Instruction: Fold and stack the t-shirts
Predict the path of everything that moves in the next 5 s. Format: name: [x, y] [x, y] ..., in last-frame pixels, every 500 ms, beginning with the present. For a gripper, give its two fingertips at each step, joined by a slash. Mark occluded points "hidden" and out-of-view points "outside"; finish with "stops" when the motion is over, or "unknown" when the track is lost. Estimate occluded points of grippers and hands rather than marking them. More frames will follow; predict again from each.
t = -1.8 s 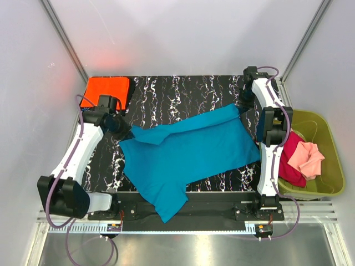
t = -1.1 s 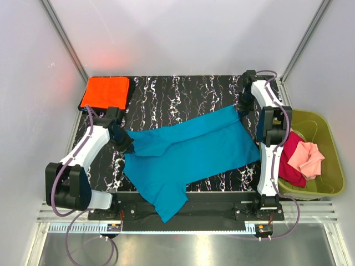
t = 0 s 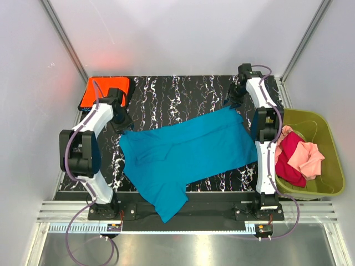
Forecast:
robot's left gripper: [124, 133]/[132, 130] [126, 132]/[131, 130] [125, 130]/[125, 130] [122, 125]/[124, 124] [116, 124]/[127, 116] [131, 140]/[140, 134] [131, 137]/[139, 132] [131, 138]/[139, 134] [130, 138]/[138, 134] [129, 138]/[137, 134] [128, 140]/[136, 135]
robot's right gripper: [224, 105]/[230, 108] [223, 106]/[228, 109] [224, 105]/[229, 108] [226, 101]/[231, 104] [227, 94]/[234, 99] [201, 112]/[208, 116] [165, 138]/[172, 141] [165, 142]/[170, 144] [165, 143]/[168, 144] [163, 139]/[163, 139] [161, 142]/[165, 145]

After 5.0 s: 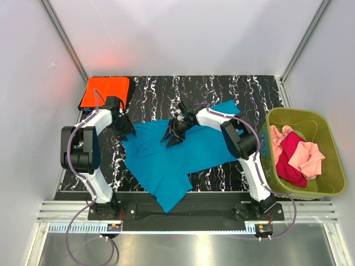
teal t-shirt: [185, 148] [185, 148] [185, 148] [177, 146] [171, 145] stops
robot's left gripper: [128, 140]/[136, 136] [130, 140]/[136, 135] [129, 137]/[135, 134] [124, 136]/[129, 134] [106, 137]/[119, 131] [139, 175]/[148, 175] [156, 204]/[167, 207] [156, 208]/[164, 210] [158, 206]/[164, 207] [156, 203]/[156, 203] [156, 185]/[156, 185]
robot's right gripper: [162, 143]/[166, 146] [166, 144]/[169, 145] [177, 143]/[185, 143] [207, 137]/[217, 138] [216, 139]/[226, 140] [218, 144]/[229, 145] [221, 148]/[232, 150] [223, 152]/[234, 154] [223, 154]/[234, 155] [226, 152]/[234, 154] [242, 143]/[244, 144]

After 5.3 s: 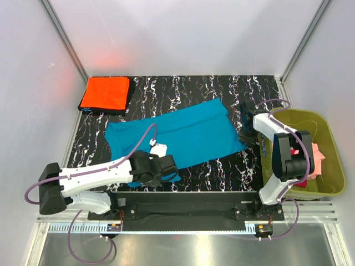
teal t-shirt: [171, 142] [171, 142] [173, 139] [172, 136] [170, 134] [169, 132] stops
robot's left gripper: [153, 182]/[153, 182] [151, 179]/[151, 179] [144, 158]/[144, 158] [134, 135]/[134, 135] [129, 126]/[129, 126] [127, 125]/[127, 125] [123, 126]/[123, 126] [121, 129]/[121, 129] [118, 133]/[118, 133] [119, 133]/[119, 133] [121, 128]/[121, 128]
robot's right gripper: [244, 144]/[247, 145] [245, 148]/[246, 148] [245, 140]/[245, 140] [238, 128]/[238, 128] [234, 119]/[234, 119] [231, 117]/[231, 117] [229, 117]/[229, 117] [229, 117]/[229, 117] [228, 117]/[228, 117] [227, 115]/[227, 115] [221, 110]/[230, 113]

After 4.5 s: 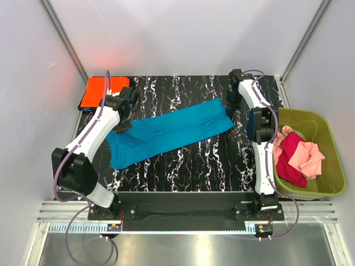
robot's left gripper: [119, 132]/[119, 132] [121, 128]/[121, 128] [125, 121]/[125, 121] [128, 117]/[128, 117] [132, 112]/[132, 112] [115, 116]/[132, 114] [105, 156]/[113, 152] [112, 161]/[121, 154] [112, 168]/[117, 163] [112, 169]/[116, 165] [108, 170]/[117, 162]
robot's right gripper: [227, 115]/[227, 115] [221, 110]/[231, 113] [220, 119]/[229, 122] [220, 118]/[229, 122] [220, 120]/[229, 124] [209, 121]/[219, 124] [163, 117]/[168, 117] [148, 129]/[155, 130] [148, 135]/[153, 137] [148, 135]/[153, 137] [166, 117]/[174, 120]

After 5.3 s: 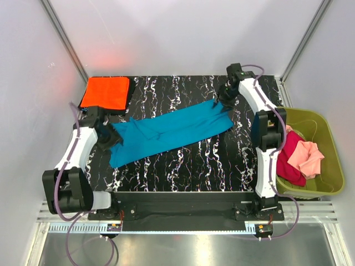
robot's left gripper: [112, 152]/[122, 145] [131, 146]/[139, 142] [128, 149]/[136, 145] [128, 148]/[137, 144] [125, 147]/[134, 144] [123, 129]/[132, 123] [132, 122]/[138, 115] [134, 122]/[138, 115] [137, 121]/[139, 117] [135, 121]/[135, 121] [132, 130]/[132, 130]
robot's right gripper: [212, 109]/[220, 112] [228, 131]/[229, 131] [230, 135]/[234, 136] [227, 118]/[229, 119] [221, 116]/[228, 119] [162, 112]/[171, 115] [174, 130]/[183, 132] [175, 130]/[184, 132] [176, 130]/[185, 132] [172, 128]/[180, 130] [153, 128]/[158, 132]

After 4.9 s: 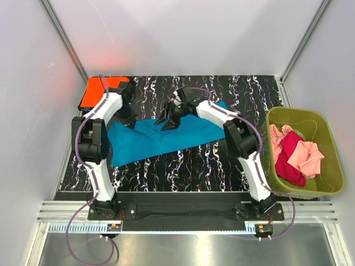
teal t-shirt: [171, 134] [171, 134] [171, 134] [171, 134] [171, 134] [171, 134] [171, 134] [171, 134] [171, 133] [175, 133] [184, 138]
robot's left gripper: [132, 129]/[132, 128] [131, 129]/[132, 129] [132, 129]/[132, 128] [132, 127]/[132, 127] [132, 130]/[132, 130] [131, 136]/[131, 135] [125, 138]/[132, 134] [134, 135]/[145, 129] [140, 141]/[150, 134] [144, 141]/[154, 135] [156, 140]/[166, 135]
robot's right gripper: [155, 126]/[161, 130] [151, 136]/[154, 138] [153, 137]/[156, 140] [153, 137]/[156, 139] [155, 138]/[155, 138] [159, 139]/[159, 139] [161, 141]/[163, 142] [176, 124]/[186, 125] [194, 116]/[206, 114] [205, 121]/[217, 118] [216, 140]/[230, 138]

